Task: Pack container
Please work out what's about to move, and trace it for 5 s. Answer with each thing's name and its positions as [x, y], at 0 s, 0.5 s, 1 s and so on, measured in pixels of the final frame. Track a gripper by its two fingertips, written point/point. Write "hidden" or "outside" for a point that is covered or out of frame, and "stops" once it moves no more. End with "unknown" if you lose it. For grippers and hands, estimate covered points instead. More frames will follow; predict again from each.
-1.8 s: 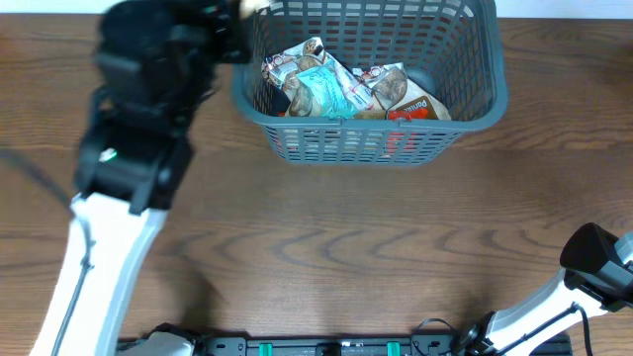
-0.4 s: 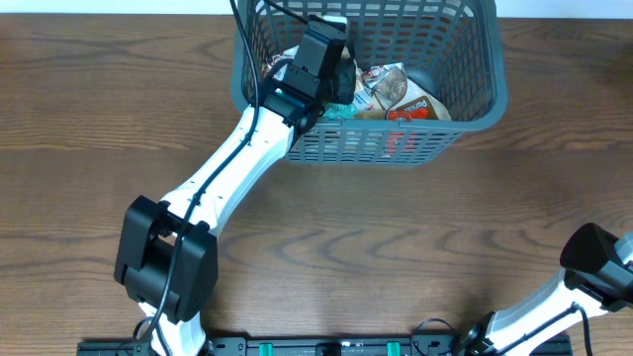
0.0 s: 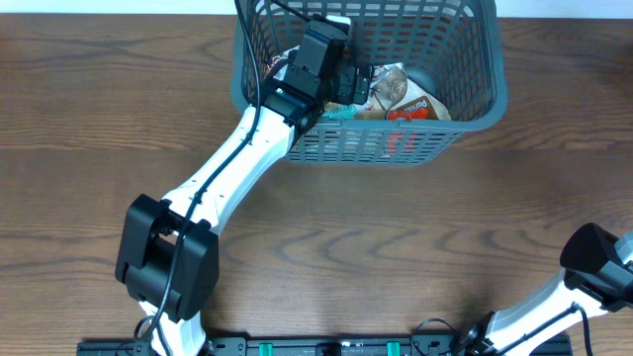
robot's left gripper: [319, 60]/[367, 71] outside/[348, 7] outside [25, 88]/[129, 87] outside/[88, 243] outside/[98, 286] [2, 291]/[100, 279] [33, 258]/[132, 261] [93, 219]/[173, 227] [127, 212]/[197, 225] [146, 204]/[209, 217]

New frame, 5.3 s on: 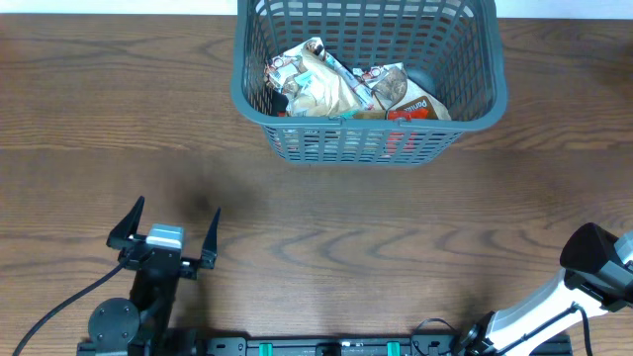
robot's left gripper: [149, 196]/[211, 210] [151, 191]/[210, 198] [150, 198]/[205, 198] stops
robot's right gripper: outside outside outside outside outside outside outside outside [556, 11]/[631, 26] [519, 108]/[587, 118] [470, 166]/[528, 169]

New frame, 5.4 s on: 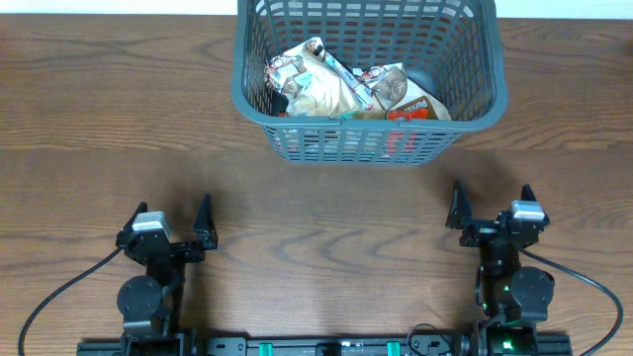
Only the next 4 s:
robot's right gripper: [461, 183]/[516, 186] [450, 192]/[504, 193] [447, 199]/[501, 198] stops

